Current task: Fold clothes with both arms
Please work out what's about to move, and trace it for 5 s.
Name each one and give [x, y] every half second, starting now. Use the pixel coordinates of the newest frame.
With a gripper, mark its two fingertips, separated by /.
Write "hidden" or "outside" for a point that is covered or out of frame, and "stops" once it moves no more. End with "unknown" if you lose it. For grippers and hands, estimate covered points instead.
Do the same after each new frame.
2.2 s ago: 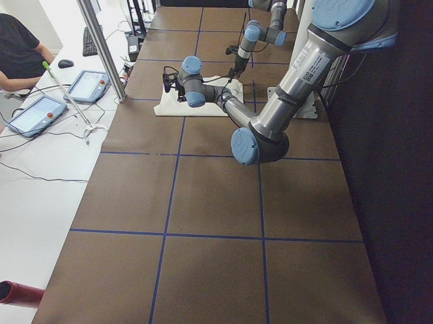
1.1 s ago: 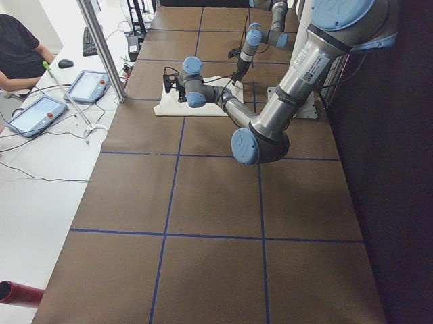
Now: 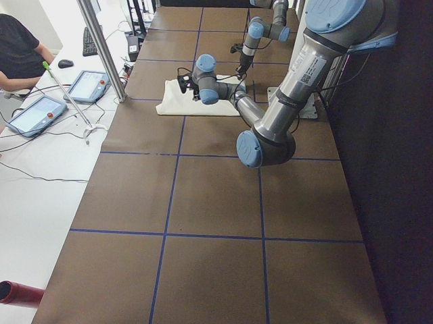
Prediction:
cream T-shirt: [202, 96] [203, 96] [204, 95] [204, 95] [205, 95] [210, 94] [212, 93] [208, 94] [204, 95] [201, 95] [200, 94]
robot's left gripper: [193, 100]/[190, 91] [226, 105]/[222, 97] [242, 115]/[237, 108] [244, 116]/[240, 110] [245, 115]/[243, 112] [249, 106]/[249, 106] [253, 90]/[253, 89] [225, 88]/[225, 87] [205, 95]/[205, 95] [193, 102]/[193, 102] [179, 104]/[179, 100]
robot's right gripper: [239, 80]/[239, 80] [240, 79]/[241, 79] [241, 80]/[241, 79] [241, 80]/[241, 79] [241, 80]/[241, 79] [243, 76]/[243, 76] [245, 63]/[246, 63] [223, 65]/[223, 65] [208, 69]/[208, 69] [200, 75]/[200, 75] [193, 78]/[194, 78]

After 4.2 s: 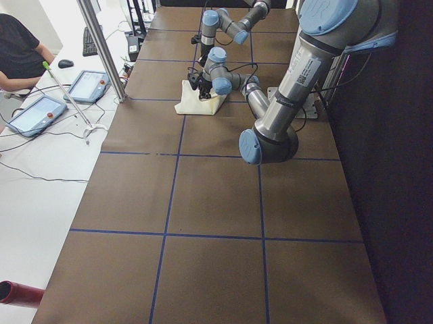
robot's left gripper: [201, 98]/[201, 98] [185, 105]/[185, 105] [180, 104]/[179, 97] [189, 107]/[189, 107] [198, 109]/[198, 108] [216, 106]/[216, 106] [223, 105]/[223, 105] [210, 93]/[210, 93] [207, 96]/[207, 95] [213, 103]/[213, 103] [215, 109]/[215, 109]
robot's right gripper: [205, 72]/[205, 72] [196, 78]/[196, 78] [193, 77]/[193, 77] [193, 77]/[193, 77] [192, 77]/[193, 77] [192, 77]/[193, 77] [192, 77]/[192, 77] [184, 72]/[189, 68] [181, 65]/[189, 60] stops

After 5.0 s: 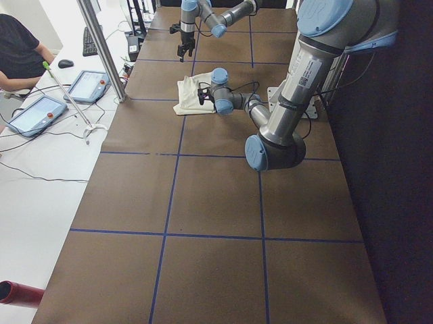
robot's left gripper: [216, 110]/[216, 109] [215, 108]/[215, 108] [202, 122]/[202, 122] [174, 157]/[175, 156] [180, 205]/[186, 190] [185, 215]/[192, 191] [200, 228]/[203, 203] [205, 232]/[207, 208] [205, 232]/[207, 207] [204, 231]/[209, 207] [204, 232]/[211, 208]
robot's right gripper: [182, 63]/[190, 57] [183, 53]/[190, 48] [186, 30]/[191, 23] [197, 5]/outside [210, 1]/outside [215, 2]/outside stops

